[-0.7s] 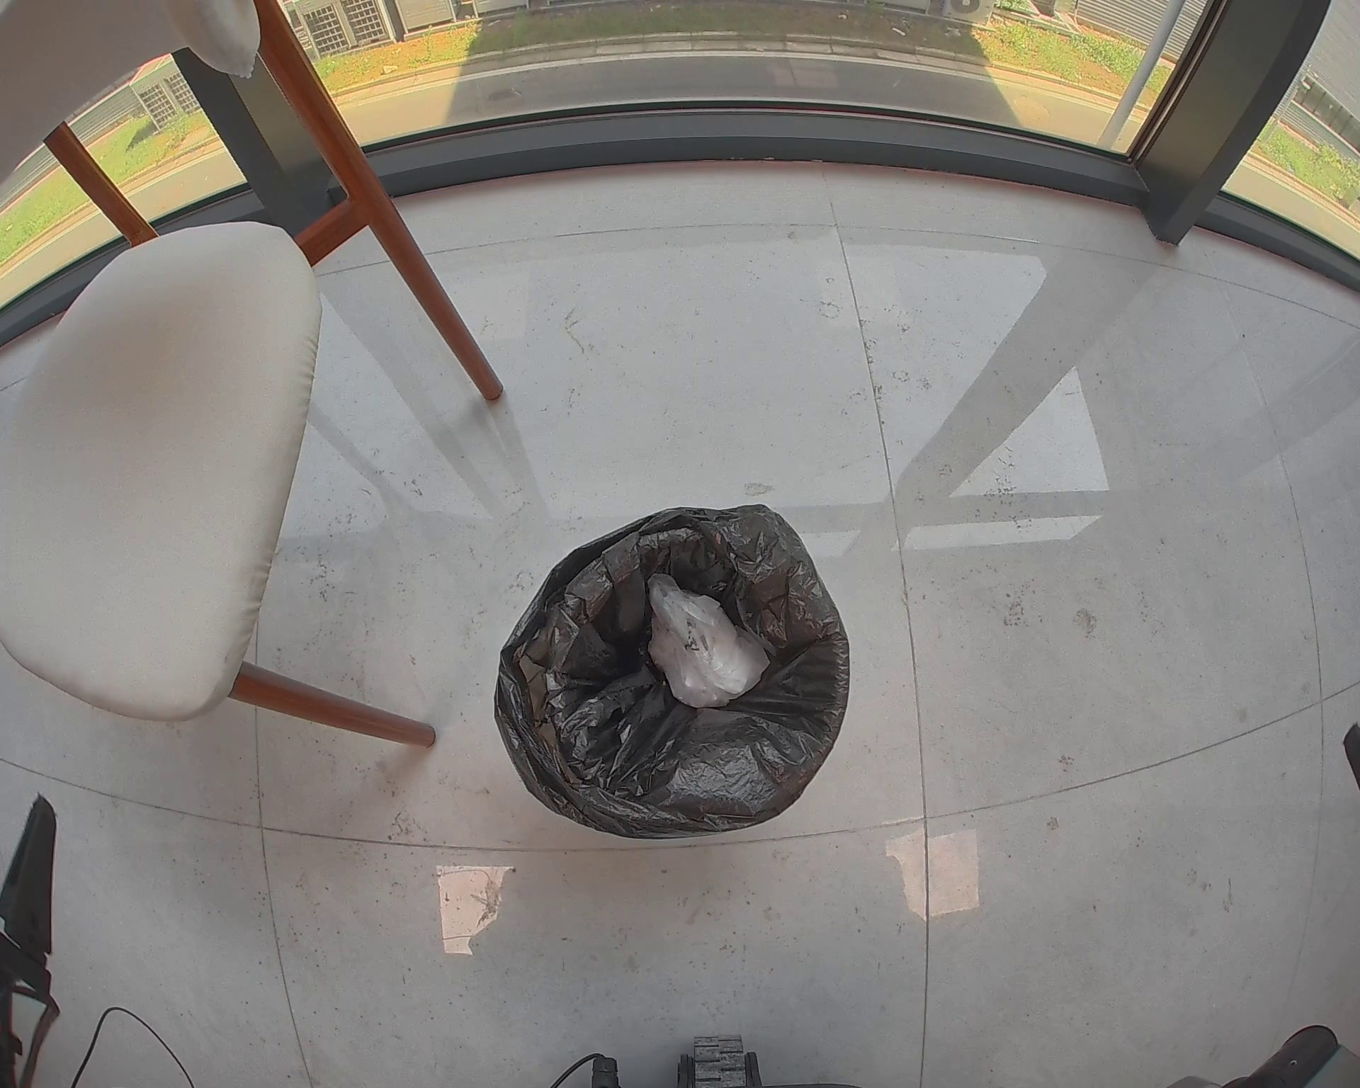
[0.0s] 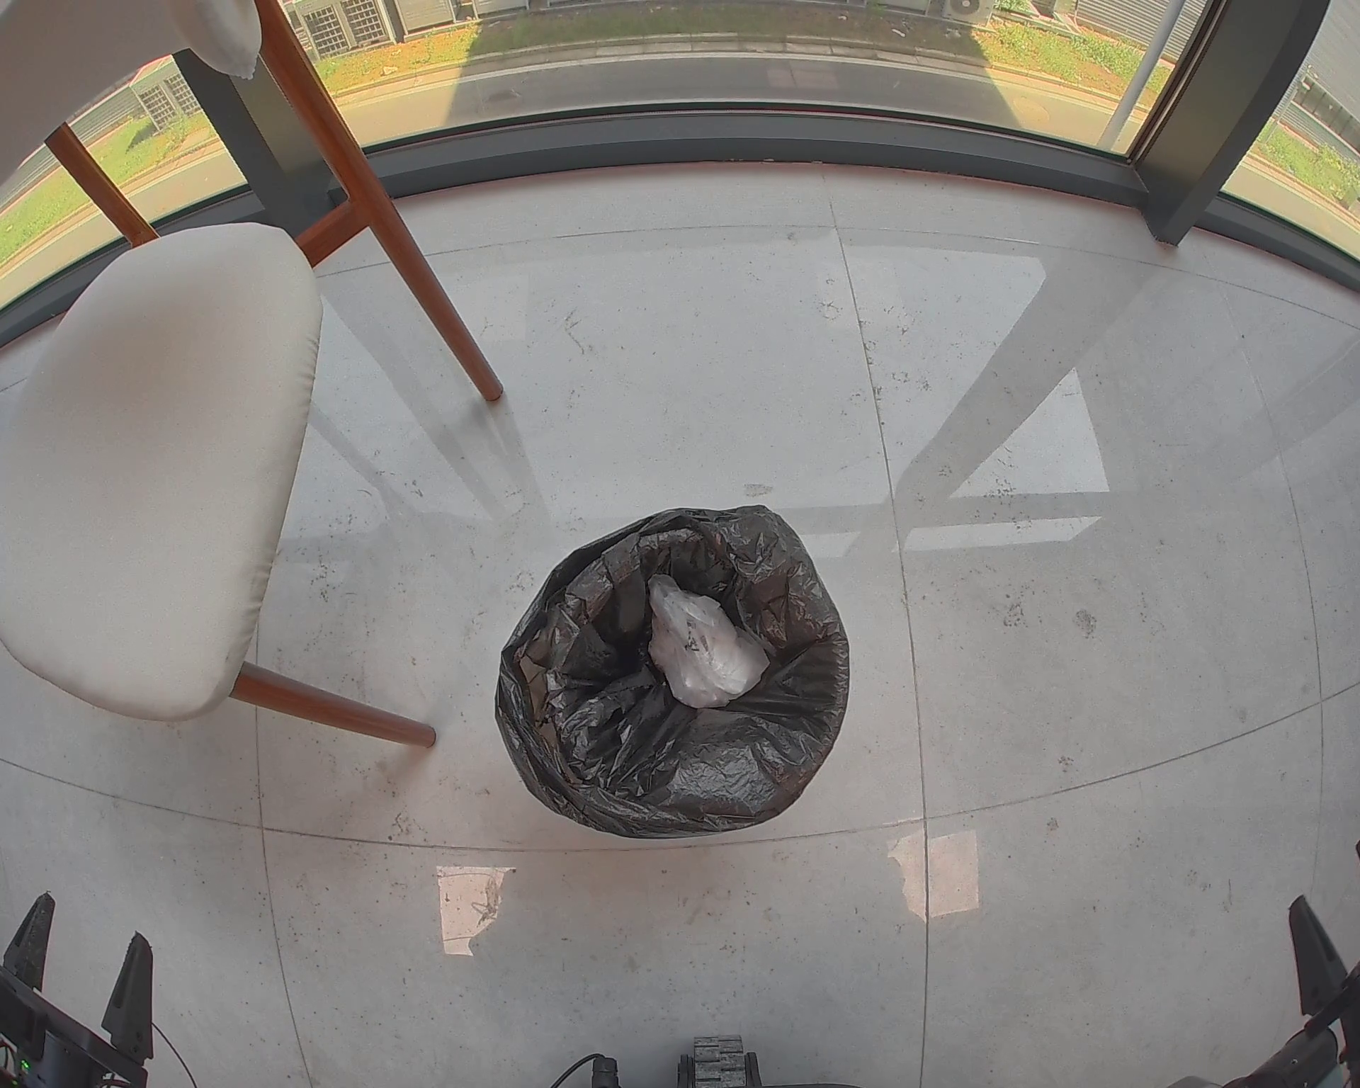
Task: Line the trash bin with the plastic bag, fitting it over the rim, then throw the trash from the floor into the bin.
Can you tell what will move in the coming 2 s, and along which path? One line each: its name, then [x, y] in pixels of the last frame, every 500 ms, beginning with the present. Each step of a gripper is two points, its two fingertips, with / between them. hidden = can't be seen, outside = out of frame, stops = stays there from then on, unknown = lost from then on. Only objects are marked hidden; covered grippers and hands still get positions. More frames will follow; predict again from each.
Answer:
robot's left gripper: [49, 902]/[139, 937] [97, 923]/[196, 988] [78, 924]/[177, 972] [70, 921]/[168, 970] [67, 920]/[164, 967]
robot's right gripper: [1298, 902]/outside [1266, 920]/[1340, 863] [1278, 906]/[1351, 861] stops

